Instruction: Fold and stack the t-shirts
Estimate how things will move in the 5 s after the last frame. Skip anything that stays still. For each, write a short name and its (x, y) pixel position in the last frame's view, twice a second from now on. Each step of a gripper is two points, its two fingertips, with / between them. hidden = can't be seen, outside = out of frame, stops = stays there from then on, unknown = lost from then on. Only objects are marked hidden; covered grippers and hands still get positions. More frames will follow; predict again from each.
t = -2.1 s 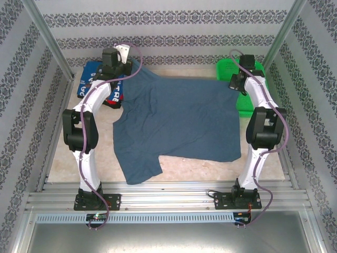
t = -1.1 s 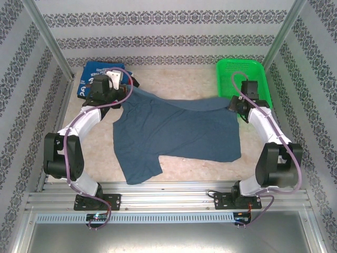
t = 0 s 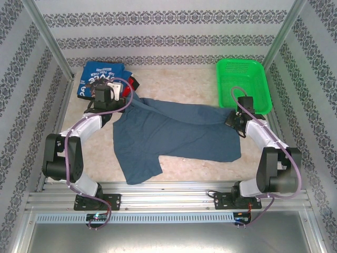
slate-blue t-shirt: (172, 134) (172, 135) (172, 135) (172, 136) (170, 139) (164, 144) (159, 145) stops
robot's left gripper: (123, 100)/(123, 100) (113, 105)/(127, 105) (111, 139)/(126, 132) (115, 147)/(123, 143) (112, 156)/(113, 156) (105, 159)/(105, 159) (89, 156)/(99, 148) (116, 118)/(127, 113) (120, 120)/(130, 116) (115, 123)/(125, 119) (114, 120)/(126, 114)
robot's right gripper: (232, 122)/(232, 122) (227, 123)/(238, 129) (224, 142)/(234, 150) (222, 148)/(232, 154) (222, 145)/(233, 153) (227, 137)/(237, 145) (219, 124)/(225, 129) (216, 129)/(221, 133) (219, 132)/(221, 133) (223, 129)/(224, 131) (222, 127)/(229, 133)

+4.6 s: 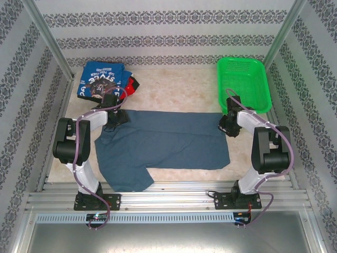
robot's left gripper: (115, 123)/(125, 119) (112, 117)/(125, 111) (117, 129)/(129, 125) (125, 137)/(136, 134) (130, 137)/(141, 134) (133, 146)/(143, 143) (114, 145)/(127, 140) (108, 157)/(120, 149) (109, 165)/(121, 157) (109, 164)/(121, 157) (109, 169)/(121, 161)
robot's right gripper: (223, 130)/(226, 132) (220, 124)/(230, 131) (208, 118)/(222, 125) (207, 117)/(221, 124) (206, 117)/(221, 125) (209, 124)/(225, 132) (215, 134)/(231, 143) (221, 160)/(231, 166) (222, 162)/(222, 162) (217, 148)/(218, 149) (218, 153)/(218, 154)

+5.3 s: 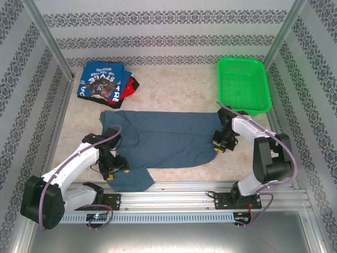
slate-blue t-shirt: (156, 145) (156, 145) (156, 143) (156, 141) (156, 139) (156, 139) (156, 139) (156, 139) (157, 138) (158, 137) (159, 134)
robot's left gripper: (114, 177)/(126, 172) (114, 182)/(125, 178) (122, 177)/(123, 176) (123, 159)/(123, 159) (122, 151)/(132, 149) (111, 165)/(123, 158) (106, 178)/(115, 171) (108, 173)/(113, 169) (108, 167)/(108, 167) (106, 150)/(106, 150) (104, 138)/(105, 138)

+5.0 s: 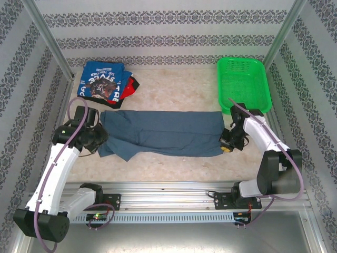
robot's left gripper: (105, 139)/(105, 139) (104, 130)/(104, 130) (107, 126)/(107, 126) (110, 120)/(111, 120) (113, 117)/(113, 117) (112, 115)/(113, 115) (116, 111)/(118, 111) (104, 101)/(116, 95) (104, 128)/(118, 119) (114, 129)/(128, 122) (128, 136)/(139, 128)
robot's right gripper: (223, 149)/(224, 150) (224, 144)/(225, 144) (223, 139)/(224, 139) (224, 135)/(225, 135) (225, 132)/(226, 132) (224, 128)/(225, 129) (223, 125)/(225, 126) (225, 118)/(231, 121) (217, 123)/(220, 125) (220, 120)/(222, 121) (213, 107)/(224, 110)

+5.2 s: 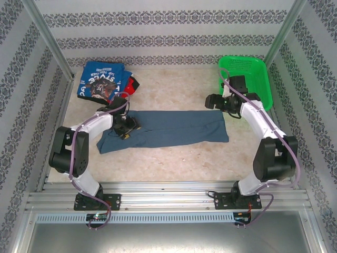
robot's left gripper: (130, 135)/(138, 128) (131, 134)/(136, 130) (134, 131)/(134, 131) (135, 121)/(137, 120) (130, 138)/(136, 134) (132, 137)/(136, 134) (133, 130)/(133, 130) (136, 119)/(136, 119) (136, 115)/(142, 112) (121, 109)/(135, 100) (104, 150)/(117, 140)
robot's right gripper: (208, 104)/(224, 107) (209, 104)/(225, 107) (210, 108)/(227, 111) (210, 115)/(227, 119) (210, 116)/(227, 119) (210, 116)/(227, 119) (210, 116)/(226, 119) (209, 116)/(226, 120) (209, 116)/(225, 120) (209, 126)/(225, 130) (213, 137)/(229, 144)

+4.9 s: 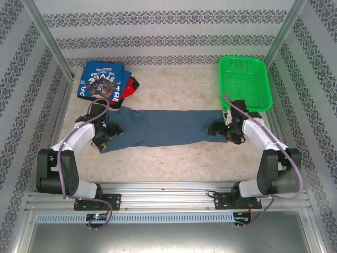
slate-blue t-shirt: (159, 129) (159, 129) (161, 126) (161, 128) (162, 131) (167, 129) (174, 126) (181, 123) (180, 123) stops
robot's left gripper: (107, 144)/(121, 134) (103, 151)/(113, 143) (107, 137)/(108, 137) (100, 138)/(109, 132) (113, 122)/(124, 116) (125, 118)/(135, 114) (150, 97)/(160, 95) (157, 89)/(169, 85) (143, 70)/(157, 64) (149, 97)/(157, 94) (154, 89)/(162, 86)
robot's right gripper: (211, 134)/(228, 140) (214, 139)/(228, 146) (224, 144)/(224, 144) (218, 157)/(226, 161) (202, 129)/(218, 134) (194, 128)/(209, 132) (193, 141)/(209, 146) (184, 152)/(200, 157) (181, 140)/(197, 145) (191, 132)/(207, 137) (188, 148)/(204, 153)

